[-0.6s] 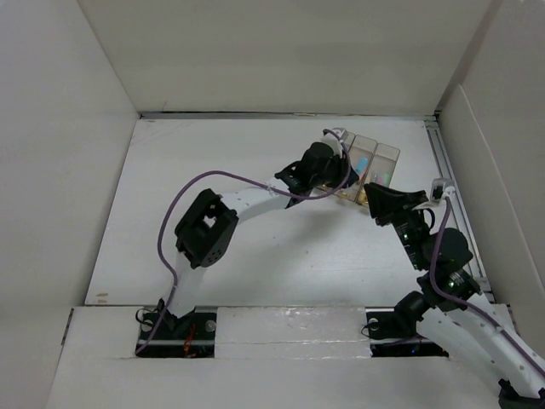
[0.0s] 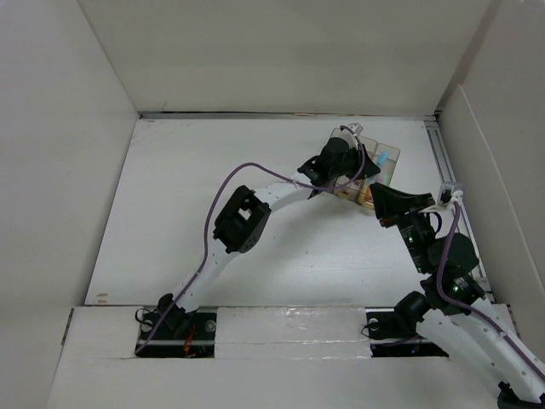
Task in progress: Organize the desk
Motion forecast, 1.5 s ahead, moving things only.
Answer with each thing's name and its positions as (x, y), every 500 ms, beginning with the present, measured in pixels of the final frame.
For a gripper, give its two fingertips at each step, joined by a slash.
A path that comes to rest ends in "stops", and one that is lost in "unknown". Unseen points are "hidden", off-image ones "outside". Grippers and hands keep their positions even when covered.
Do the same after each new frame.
blue highlighter: (381, 160) (378, 181) (373, 181) (373, 181)
robot's left gripper: (374, 169)/(379, 169) (369, 172)/(385, 173) (335, 163)/(355, 166) (242, 179)/(268, 182)

